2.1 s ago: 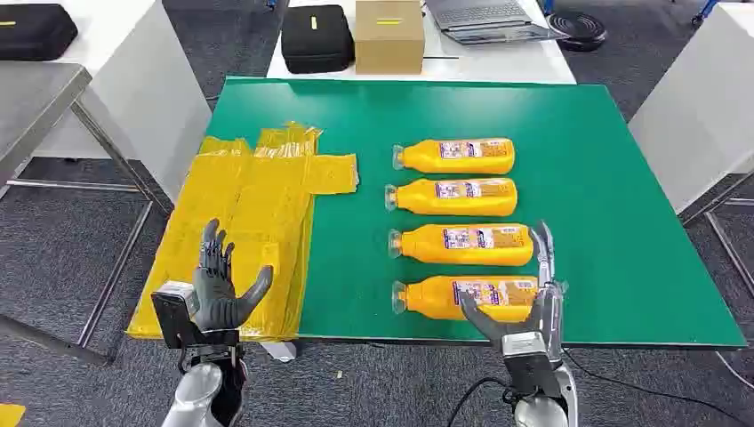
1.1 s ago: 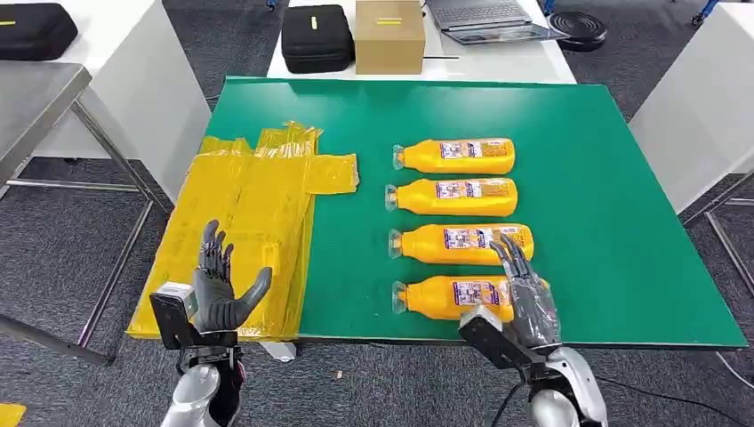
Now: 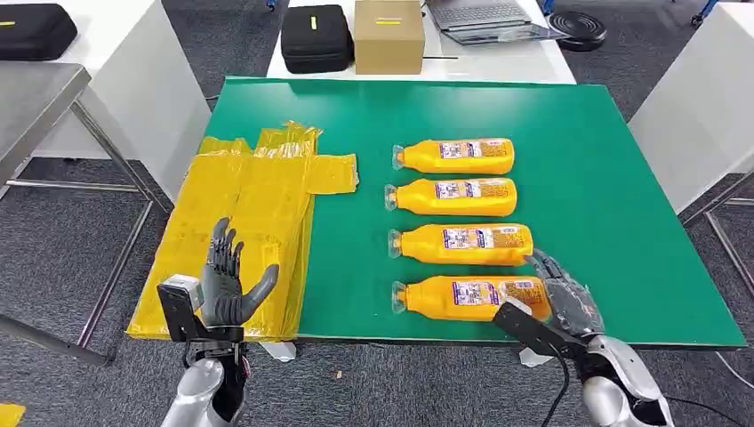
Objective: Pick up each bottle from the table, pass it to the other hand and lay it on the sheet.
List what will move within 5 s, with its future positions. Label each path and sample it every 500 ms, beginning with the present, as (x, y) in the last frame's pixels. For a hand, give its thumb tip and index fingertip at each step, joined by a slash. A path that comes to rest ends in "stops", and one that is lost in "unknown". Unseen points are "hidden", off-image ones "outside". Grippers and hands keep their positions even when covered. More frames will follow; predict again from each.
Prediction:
orange detergent bottle: (463, 244) (463, 244) (463, 244) (462, 244) (459, 244) (459, 244) (459, 243) (459, 243) (459, 243) (458, 241) (452, 234)
right robot hand: (504, 298)/(527, 257) (505, 291)/(525, 253) (497, 283)/(514, 245) (496, 286)/(513, 249) (490, 287)/(505, 249) (485, 290)/(494, 247) (479, 294)/(483, 245) (494, 303)/(496, 258) (497, 301)/(500, 254) (491, 297)/(495, 252) (482, 299)/(487, 255)

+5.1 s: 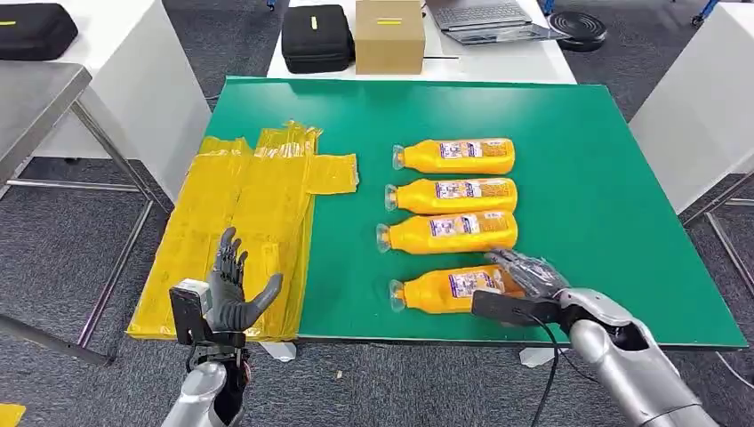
orange detergent bottle: (469, 289) (468, 292) (460, 289) (434, 281) (394, 269) (354, 258) (332, 248) (325, 242) (317, 245) (310, 256) (306, 258)
left robot hand: (279, 276)/(232, 229) (279, 276)/(233, 229) (280, 276)/(233, 230) (277, 272)/(233, 224) (271, 264)/(233, 213) (265, 256)/(232, 202) (267, 255)/(237, 197) (276, 261)/(246, 199) (285, 268)/(251, 206) (287, 271)/(263, 205) (288, 270)/(263, 205)
right robot hand: (481, 300)/(485, 256) (479, 304)/(484, 263) (476, 304)/(478, 264) (457, 299)/(455, 257) (425, 292)/(421, 247) (394, 286)/(388, 238) (375, 281)/(368, 230) (368, 277)/(361, 224) (359, 280)/(352, 227) (352, 290)/(345, 238) (348, 292)/(340, 240)

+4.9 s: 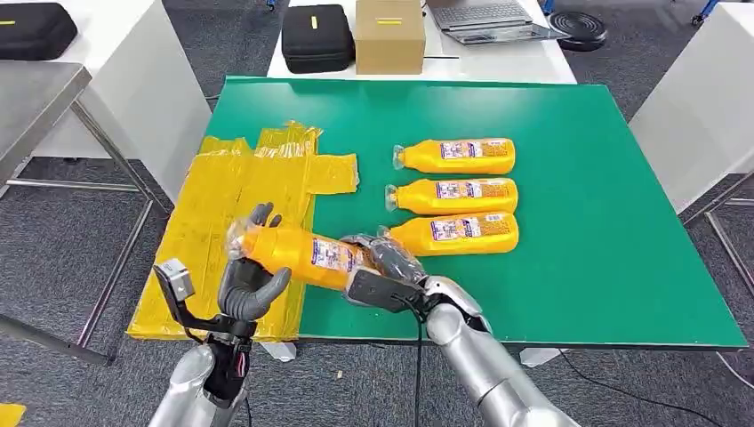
orange detergent bottle: (307, 257) (296, 261) (293, 265) (296, 270) (303, 276) (305, 278) (304, 273) (302, 264) (280, 261) (260, 248) (207, 226)
left robot hand: (287, 270)/(263, 205) (289, 266)/(265, 202) (291, 264)/(266, 202) (289, 263)/(265, 203) (285, 264)/(262, 206) (285, 262)/(282, 230) (281, 258)/(281, 240) (273, 250)/(271, 232) (257, 231)/(250, 217) (240, 223)/(230, 211) (241, 217)/(224, 196)
right robot hand: (350, 291)/(342, 239) (336, 295)/(331, 243) (329, 298)/(325, 247) (331, 302)/(327, 253) (336, 305)/(333, 259) (336, 306)/(334, 260) (331, 302)/(331, 244) (326, 296)/(328, 217) (339, 256)/(337, 197) (356, 250)/(346, 199) (375, 244)/(366, 196)

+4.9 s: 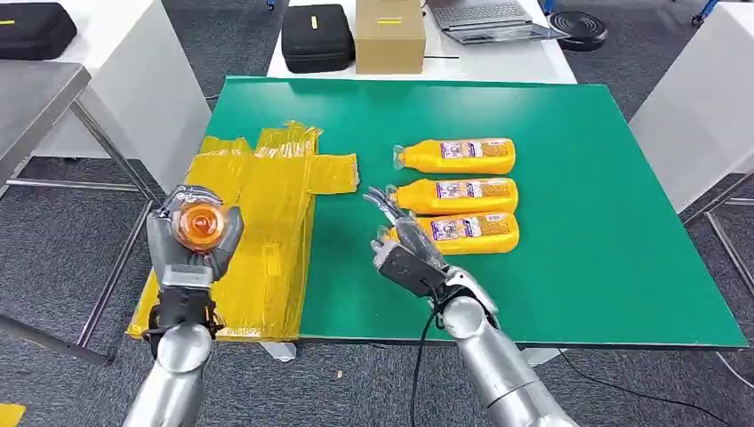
orange detergent bottle: (203, 230) (222, 212) (220, 210) (213, 211) (206, 212) (224, 218) (238, 222) (236, 228) (233, 235) (231, 242) (230, 246)
left robot hand: (234, 211)/(214, 197) (265, 240)/(262, 193) (272, 242)/(275, 196) (272, 237)/(279, 201) (273, 232)/(284, 206) (280, 238)/(291, 206) (283, 241)/(293, 200) (283, 246)/(293, 206) (285, 254)/(295, 217) (286, 262)/(296, 228) (286, 266)/(296, 231)

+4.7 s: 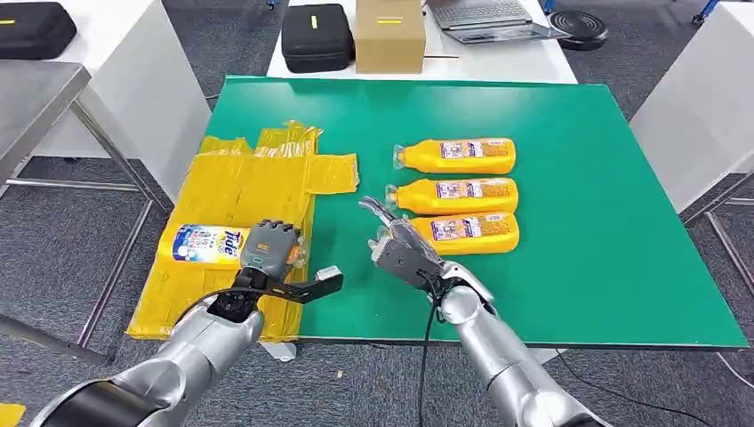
orange detergent bottle: (230, 245) (230, 246) (230, 247) (232, 247) (233, 247) (233, 250) (233, 252) (233, 252) (233, 252) (233, 252) (252, 160)
left robot hand: (286, 265)/(297, 232) (286, 266)/(295, 230) (285, 266)/(294, 228) (288, 267)/(300, 214) (291, 269)/(304, 210) (294, 272)/(308, 214) (297, 272)/(310, 216) (302, 272)/(312, 219) (303, 276)/(314, 223) (303, 277)/(316, 225) (302, 266)/(310, 205)
human hand on the left: outside outside outside outside outside outside outside (198, 17)/(198, 24) (165, 75)/(164, 83) (204, 186)/(201, 216) (223, 137)/(231, 156)
human hand on the right: outside outside outside outside outside outside outside (248, 9)/(253, 15) (253, 24)/(258, 34) (230, 38)/(237, 48) (217, 50)/(223, 58)

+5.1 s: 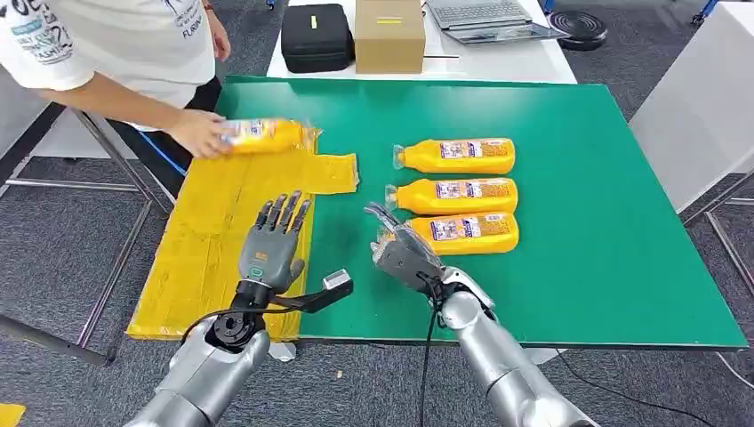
orange detergent bottle: (451, 234) (451, 234) (451, 235) (457, 264) (462, 293) stops
orange detergent bottle: (454, 196) (454, 196) (454, 196) (454, 196) (455, 196) (454, 230) (454, 247) stops
orange detergent bottle: (456, 156) (456, 156) (456, 156) (456, 156) (456, 156) (456, 156) (456, 156) (457, 158) (447, 188) (441, 199) (441, 198)
left robot hand: (302, 263)/(309, 201) (302, 249)/(283, 180) (289, 249)/(237, 183) (284, 250)/(231, 190) (279, 251)/(225, 197) (274, 251)/(218, 199) (271, 255)/(216, 203) (269, 260)/(214, 209) (266, 264)/(211, 214) stops
right robot hand: (373, 245)/(364, 209) (383, 248)/(377, 211) (396, 239)/(390, 203) (423, 252)/(417, 203) (450, 264)/(444, 203) (453, 285)/(441, 215) (456, 315)/(436, 241) (477, 343)/(452, 280) (498, 359)/(477, 298) (494, 338)/(480, 274) (473, 315)/(465, 260)
human hand on the left: (225, 118)/(236, 133) (256, 106)/(269, 133) (390, 226)/(394, 242) (392, 206)/(400, 224) (394, 186)/(407, 206) (394, 212)/(403, 234) (398, 217)/(405, 232) (421, 164)/(414, 184) (413, 181)/(404, 204) (377, 184)/(373, 201) (286, 121)/(282, 134)
human hand on the right: (216, 52)/(222, 60) (220, 57)/(226, 65) (212, 50)/(216, 57) (224, 54)/(230, 62) (236, 59)/(243, 67) (271, 71)/(280, 78) (274, 75)/(282, 82) (259, 70)/(266, 79) (245, 64)/(253, 74) (242, 61)/(250, 71) (235, 49)/(241, 58)

